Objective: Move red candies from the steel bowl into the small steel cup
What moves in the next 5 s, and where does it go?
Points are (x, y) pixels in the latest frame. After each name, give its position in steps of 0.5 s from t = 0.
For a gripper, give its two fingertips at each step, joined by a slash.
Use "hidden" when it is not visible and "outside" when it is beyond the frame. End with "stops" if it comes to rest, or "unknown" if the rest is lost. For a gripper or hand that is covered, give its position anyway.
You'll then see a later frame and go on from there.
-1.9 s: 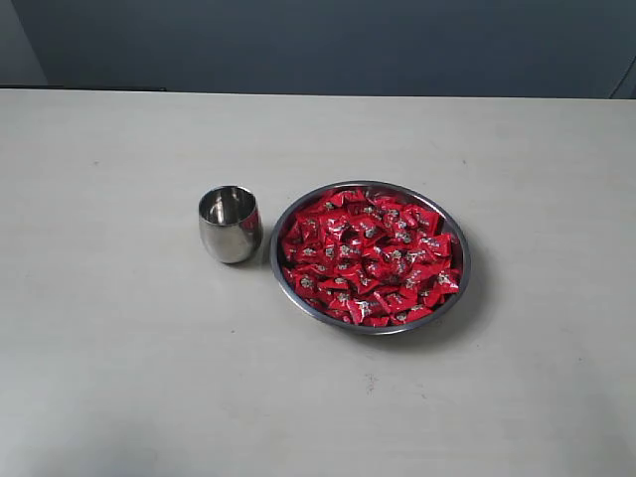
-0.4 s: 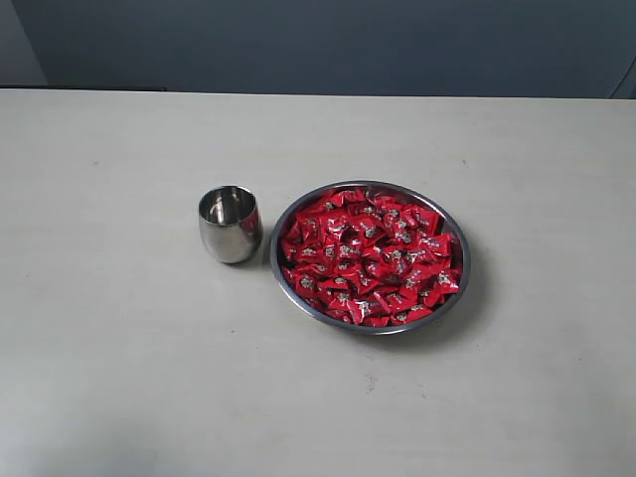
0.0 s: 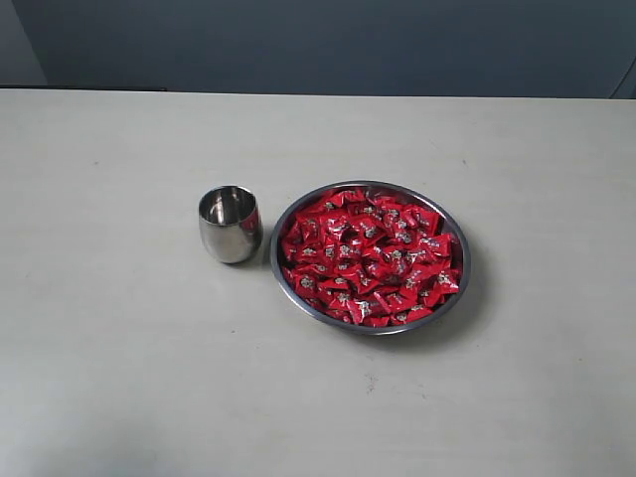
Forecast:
red wrapped candy: (367, 228) (367, 228) (367, 228) (367, 228) (367, 228) (367, 228) hidden hidden hidden (365, 165) (319, 122)
robot's right gripper: outside outside (414, 104)/(414, 104) (346, 197)/(346, 197) (349, 195)/(378, 187) (332, 226)/(359, 214) (347, 239)/(374, 225) (349, 250)/(376, 237) (357, 239)/(368, 234) (354, 210)/(365, 205) (296, 113)/(308, 111)

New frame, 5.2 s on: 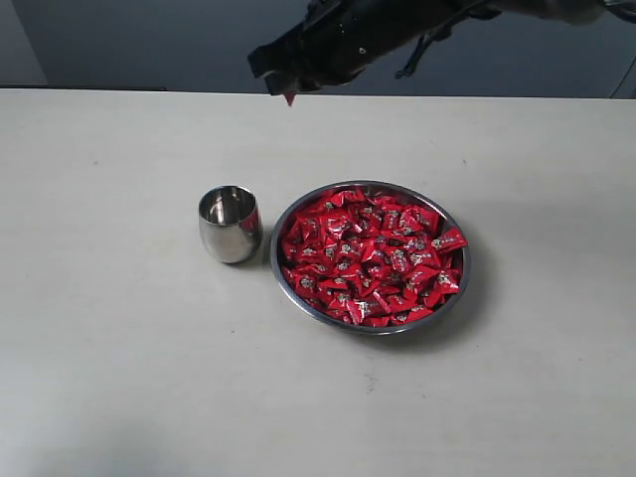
red wrapped candy: (288, 93) (232, 167) (237, 196) hidden hidden hidden hidden hidden hidden hidden hidden
red wrapped candy: (396, 222) (396, 222) (396, 222) (396, 222) (396, 222) (396, 222) (396, 222) (396, 222) (394, 223) (395, 219) (388, 205)
robot's right gripper: (261, 88)/(274, 86) (206, 165)/(218, 161) (212, 195)/(224, 191) (206, 200)/(232, 190) (245, 123)/(274, 116) (370, 155)/(398, 147) (385, 215)/(412, 206) (386, 220)/(413, 211) (387, 230)/(413, 222) (400, 235)/(402, 234) (398, 201)/(398, 201)

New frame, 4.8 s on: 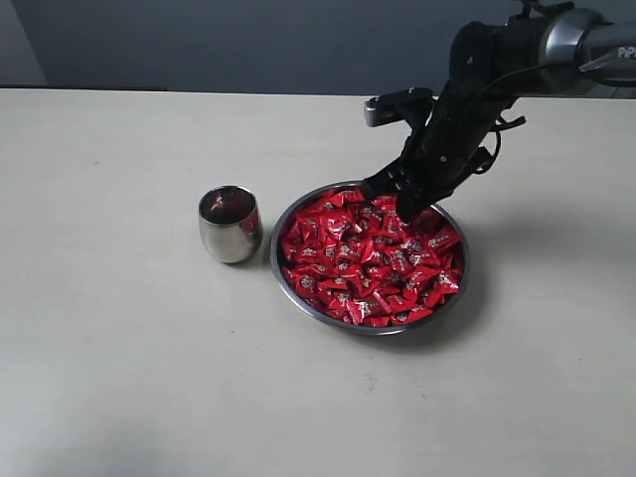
red wrapped candy: (396, 216) (376, 189) (236, 123) (224, 163) (213, 203) hidden hidden hidden hidden hidden hidden
robot's right gripper: (399, 218)/(400, 218) (368, 188)/(369, 188) (231, 118)/(232, 118) (209, 181)/(210, 181) (202, 194)/(229, 186) (213, 182)/(241, 170) (370, 165)/(398, 156) (374, 242)/(402, 233) (374, 241)/(402, 232) (376, 250)/(404, 242) (375, 258)/(404, 251)

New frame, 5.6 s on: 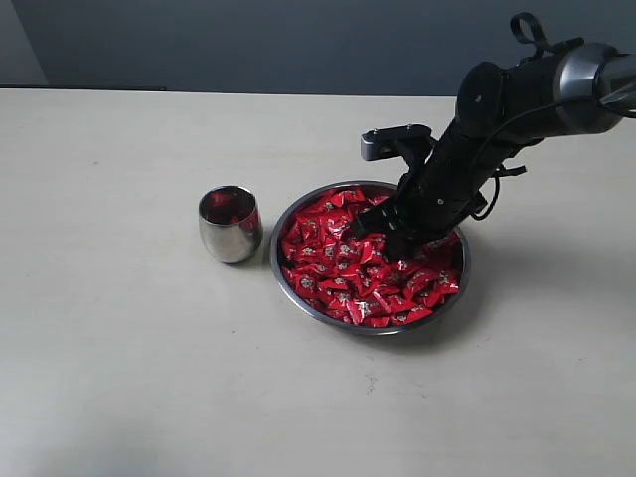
red wrapped candy: (400, 264) (397, 241) (346, 150) (237, 147) (235, 166) (234, 184) (231, 205) (230, 214) stops
robot's right gripper: (385, 257)/(390, 255) (384, 235)/(384, 235) (326, 138)/(327, 138) (214, 135)/(215, 135) (209, 169)/(209, 169) (210, 177)/(210, 177) (200, 179)/(219, 175) (195, 180)/(223, 173) (223, 135)/(251, 122) (280, 139)/(307, 119) (418, 134)/(451, 116)

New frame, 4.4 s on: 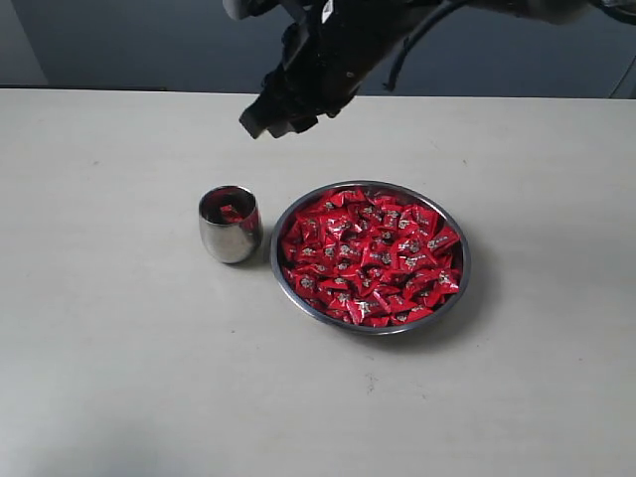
robot's right gripper: (264, 133)/(292, 115) (388, 125)/(419, 106) (413, 175)/(444, 162) (364, 229)/(383, 204) (360, 233)/(377, 207) (389, 220)/(402, 193) (383, 254)/(388, 225) (377, 266)/(381, 237) (369, 274)/(374, 246) (370, 279)/(374, 252) (370, 273)/(373, 258)

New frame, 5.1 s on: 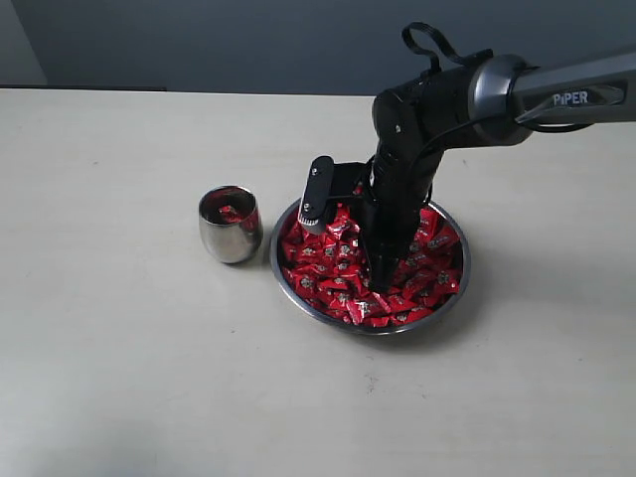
red wrapped candy: hidden hidden (379, 263) (327, 202) (276, 140) (230, 185) (226, 192) (233, 212) stops
robot's right gripper: (370, 273)/(373, 258) (370, 273)/(373, 258) (375, 250)/(377, 234) (345, 182)/(354, 168) (250, 138)/(264, 132) (204, 182)/(219, 175) (200, 188)/(219, 178) (197, 191)/(221, 179) (240, 138)/(264, 126) (358, 130)/(384, 118) (402, 228)/(427, 213)

